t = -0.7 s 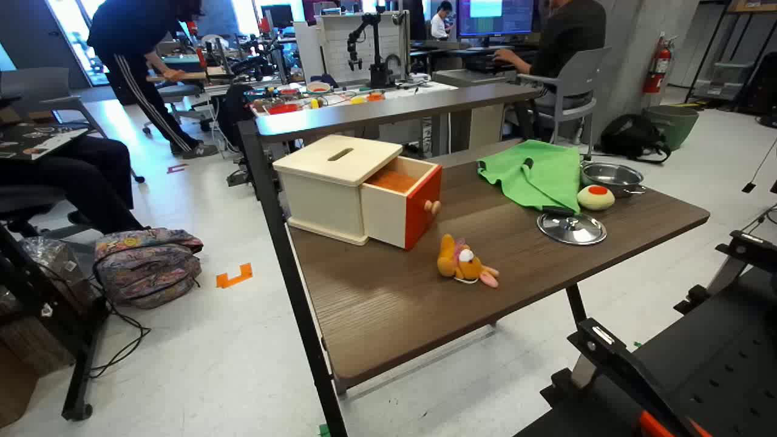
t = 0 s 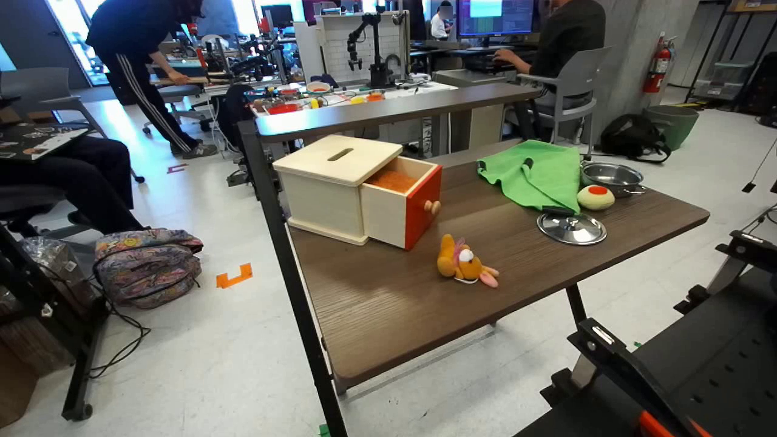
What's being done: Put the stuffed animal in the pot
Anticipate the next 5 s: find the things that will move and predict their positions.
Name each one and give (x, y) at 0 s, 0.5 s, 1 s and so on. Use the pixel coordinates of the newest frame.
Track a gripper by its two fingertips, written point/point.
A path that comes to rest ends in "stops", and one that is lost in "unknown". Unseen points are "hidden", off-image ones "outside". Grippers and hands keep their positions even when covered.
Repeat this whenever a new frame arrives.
orange stuffed animal: (464, 261) (464, 261) (464, 261) (464, 261) (464, 261) (464, 261) (462, 254) (472, 223) (506, 172) (541, 121) (573, 96)
gripper: outside (737, 8)/(658, 10) (627, 109)/(568, 128) (528, 173)/(477, 199) (487, 222)/(438, 250) (476, 260)/(442, 282) (462, 268)/(453, 274) (471, 240)/(463, 244) (498, 162)/(489, 164) (543, 105)/(535, 105) (573, 107)/(565, 105)

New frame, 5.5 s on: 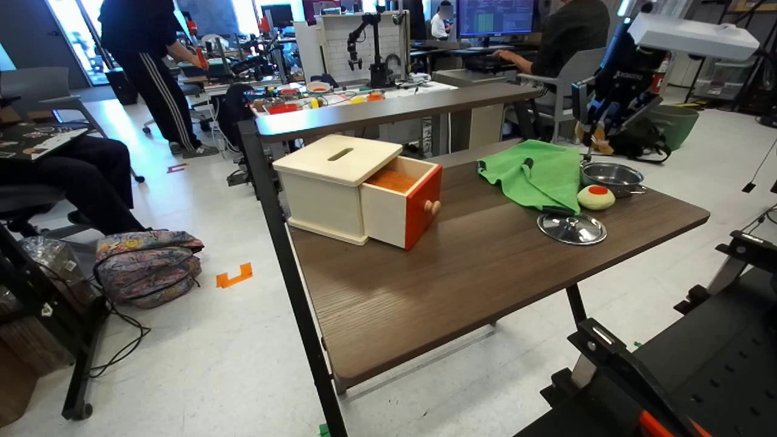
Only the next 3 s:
orange stuffed animal: (596, 137) (613, 150) (614, 154) (612, 164) (606, 168) (601, 171) (600, 171)
gripper: (594, 147)/(585, 146) (613, 160)/(605, 159) (616, 166)/(607, 165) (613, 173)/(605, 173) (610, 176)/(601, 175) (624, 172)/(587, 169) (627, 154)/(577, 147)

